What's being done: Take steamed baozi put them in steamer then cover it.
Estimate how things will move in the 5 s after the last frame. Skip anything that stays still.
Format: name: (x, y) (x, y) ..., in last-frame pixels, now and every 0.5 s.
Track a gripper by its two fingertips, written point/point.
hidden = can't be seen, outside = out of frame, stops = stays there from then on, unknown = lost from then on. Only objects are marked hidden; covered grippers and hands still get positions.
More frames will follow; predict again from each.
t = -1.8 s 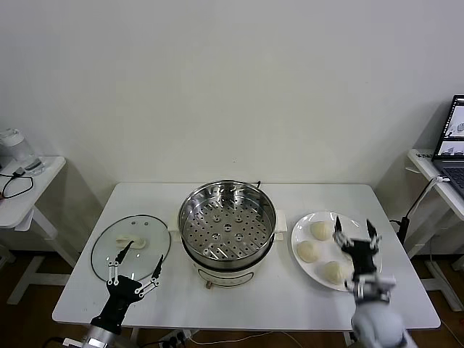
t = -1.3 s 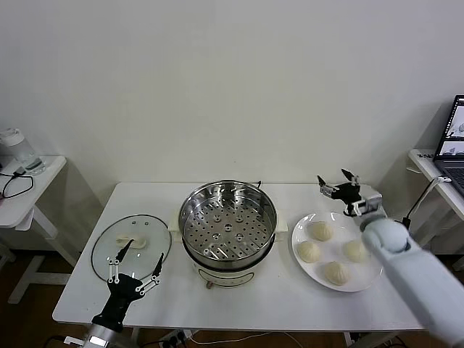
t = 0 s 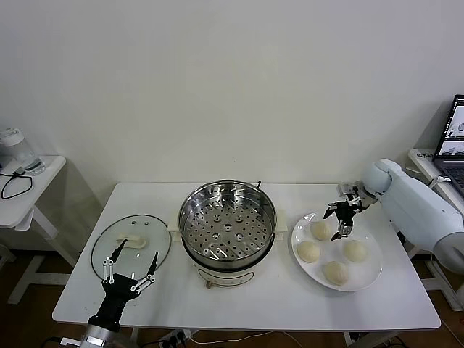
white baozi: (321, 231) (321, 231) (317, 223) (298, 187) (246, 181) (232, 200) (230, 204) stops
robot's right gripper: (328, 219)/(335, 241) (322, 222)/(330, 242) (322, 216)/(329, 234) (282, 174)/(298, 190) (235, 184)/(256, 191) (225, 201)/(246, 204) (222, 206)/(246, 209) (236, 187)/(261, 200) (302, 187)/(316, 210) (316, 224)/(326, 247) (311, 237)/(320, 260)

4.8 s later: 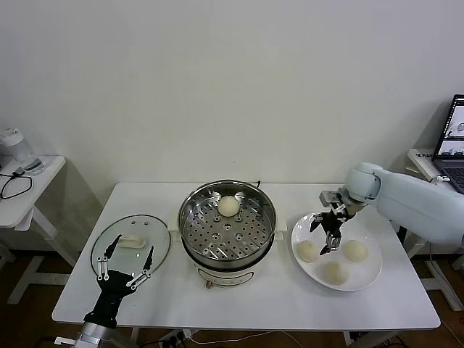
white baozi: (308, 251) (308, 251) (309, 240) (292, 210) (246, 196) (215, 214) (207, 224) (204, 230) stops
robot's right gripper: (314, 233)/(324, 257) (308, 242)/(317, 264) (311, 237)/(319, 256) (293, 191)/(304, 209) (238, 189)/(250, 207) (211, 208)/(221, 226) (204, 217)/(215, 236) (210, 209)/(224, 231) (290, 188)/(306, 212) (331, 230)/(347, 254) (334, 254)/(349, 278)

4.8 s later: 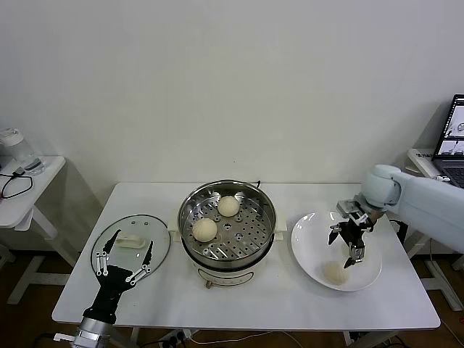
white baozi: (336, 273) (336, 273) (334, 264) (317, 228) (277, 199) (241, 220) (232, 240) (232, 247) stops
robot's right gripper: (334, 246)/(349, 271) (333, 259)/(348, 283) (335, 261)/(346, 281) (316, 213)/(331, 231) (263, 187)/(286, 199) (231, 222)/(256, 224) (224, 244)/(248, 241) (222, 250)/(250, 244) (228, 219)/(258, 222) (300, 176)/(317, 199) (353, 212)/(363, 236)

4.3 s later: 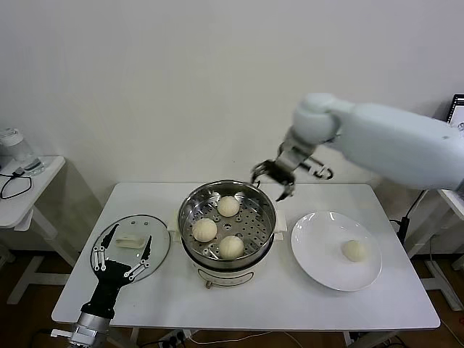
white baozi: (355, 251) (355, 251) (355, 251) (355, 251) (345, 230) (325, 208) (275, 199) (252, 212) (251, 219) stops
robot's left gripper: (116, 227)/(151, 238) (116, 227)/(150, 239) (116, 229)/(151, 241) (116, 230)/(150, 242) (115, 229)/(149, 241) (117, 228)/(152, 240) (120, 227)/(155, 239) (118, 225)/(153, 237) (117, 225)/(152, 237) (115, 225)/(150, 237) (110, 218)/(146, 230)
robot's right gripper: (263, 182)/(286, 200) (341, 196)/(353, 220) (358, 230)/(367, 254) (357, 239)/(364, 262) (355, 240)/(361, 259) (327, 196)/(336, 214) (269, 189)/(281, 208) (252, 205)/(264, 222) (250, 209)/(264, 227) (248, 209)/(263, 229) (233, 192)/(245, 218)

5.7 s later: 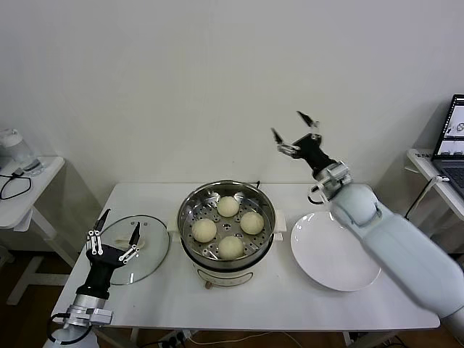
glass lid with cream handle: (130, 249) (130, 249) (130, 249) (130, 249) (130, 249) (130, 249) (130, 249) (121, 240) (112, 210) (160, 196) (203, 205)
robot's left gripper: (108, 211)/(140, 225) (113, 226)/(132, 242) (122, 240)/(132, 255) (122, 233)/(131, 247) (124, 227)/(131, 242) (126, 222)/(133, 237) (129, 227)/(132, 234) (126, 228)/(127, 231) (98, 191)/(100, 193) (144, 163)/(146, 166) (197, 176)/(199, 179)
robot's right gripper: (303, 113)/(276, 130) (362, 170)/(331, 171) (370, 209)/(339, 206) (370, 219)/(339, 216) (370, 223)/(340, 219) (368, 223)/(338, 220) (368, 223)/(337, 220) (365, 223)/(335, 221) (366, 223)/(335, 220) (365, 225)/(335, 222) (362, 225)/(332, 223)

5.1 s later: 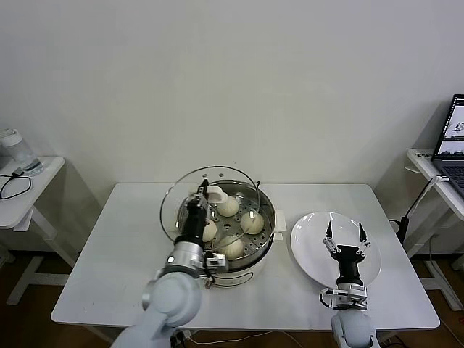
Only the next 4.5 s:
glass lid with cream handle: (210, 208) (222, 213) (226, 217) stops
robot's left gripper: (202, 179)/(204, 182) (221, 186)/(221, 189) (226, 189)/(227, 192) (227, 191)/(227, 194) (228, 193)/(228, 196) (228, 194)/(228, 197) (226, 189)/(227, 204) (209, 186)/(217, 209) (168, 179)/(194, 200) (136, 194)/(168, 206)

